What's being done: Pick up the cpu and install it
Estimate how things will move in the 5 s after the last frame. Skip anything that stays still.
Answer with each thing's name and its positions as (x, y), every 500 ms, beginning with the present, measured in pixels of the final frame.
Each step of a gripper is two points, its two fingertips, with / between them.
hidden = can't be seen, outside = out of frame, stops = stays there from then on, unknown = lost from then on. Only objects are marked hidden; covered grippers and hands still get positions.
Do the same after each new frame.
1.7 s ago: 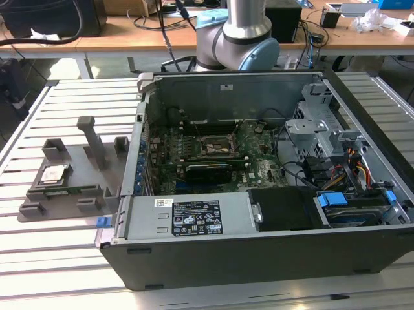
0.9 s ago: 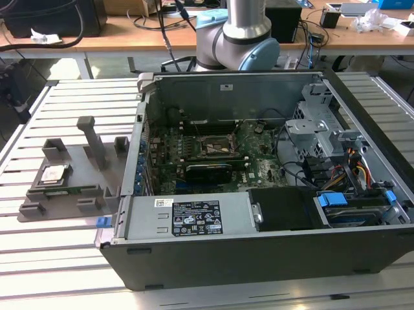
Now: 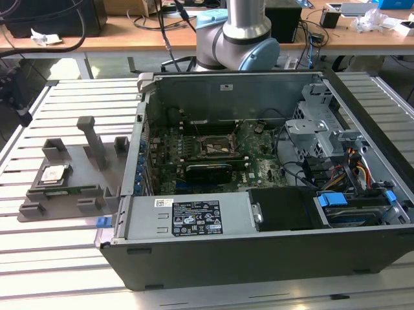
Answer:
gripper: (29, 122)/outside (30, 124)/outside (30, 125)/outside (31, 126)/outside (33, 129)/(1, 128) (33, 130)/(2, 130) (34, 131)/(3, 131) (35, 132)/(4, 132) (36, 134)/(5, 133) (37, 136)/(7, 136) (39, 138)/(9, 138)

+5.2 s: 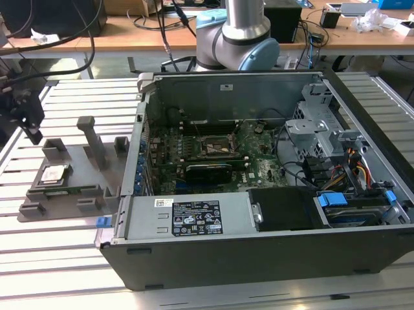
gripper: (39, 140)/(8, 141) (39, 142)/(7, 144) (40, 141)/(8, 144) (41, 141)/(8, 144) (41, 141)/(9, 145) (42, 142)/(9, 146) (43, 144)/(11, 147) (43, 145)/(11, 148) (44, 146)/(12, 149) (45, 148)/(14, 151) (46, 149)/(15, 152)

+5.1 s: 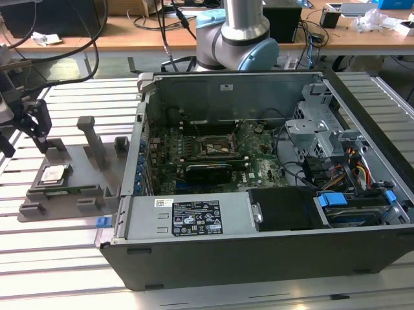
gripper: (46, 149)/(15, 153) (47, 150)/(16, 154) (47, 151)/(16, 155) (48, 153)/(18, 156) (49, 154)/(18, 157) (50, 155)/(19, 159) (51, 156)/(20, 160) (51, 157)/(21, 161) (52, 159)/(22, 162) stops

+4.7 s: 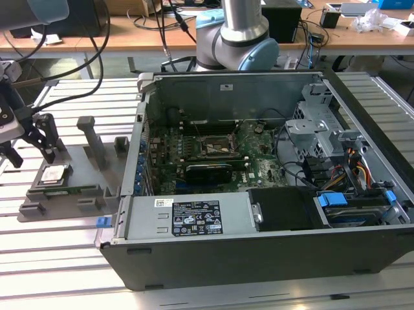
gripper: (53, 160)/(23, 163) (53, 161)/(24, 164) (54, 162)/(24, 165) (54, 162)/(25, 166) (55, 163)/(26, 166) (56, 164)/(26, 167) (58, 162)/(30, 165) (62, 164)/(34, 167) (65, 168)/(37, 171) (67, 170)/(40, 173) (67, 171)/(41, 174)

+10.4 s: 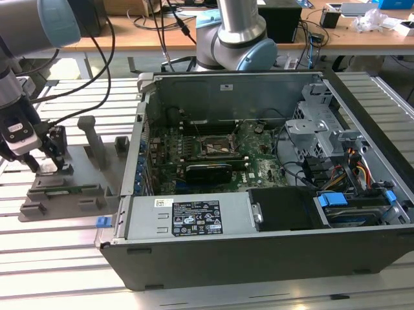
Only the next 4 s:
silver square CPU: (48, 166) (47, 165) (46, 163) (45, 162) (44, 161) (43, 160) (42, 158) (38, 152) (32, 143)
gripper: (62, 165)/(40, 168) (61, 164)/(39, 166) (60, 162)/(38, 165) (59, 161)/(37, 163) (59, 160)/(37, 163) (58, 159)/(35, 161) (57, 157)/(34, 159) (56, 155)/(33, 158) (50, 147)/(27, 149)

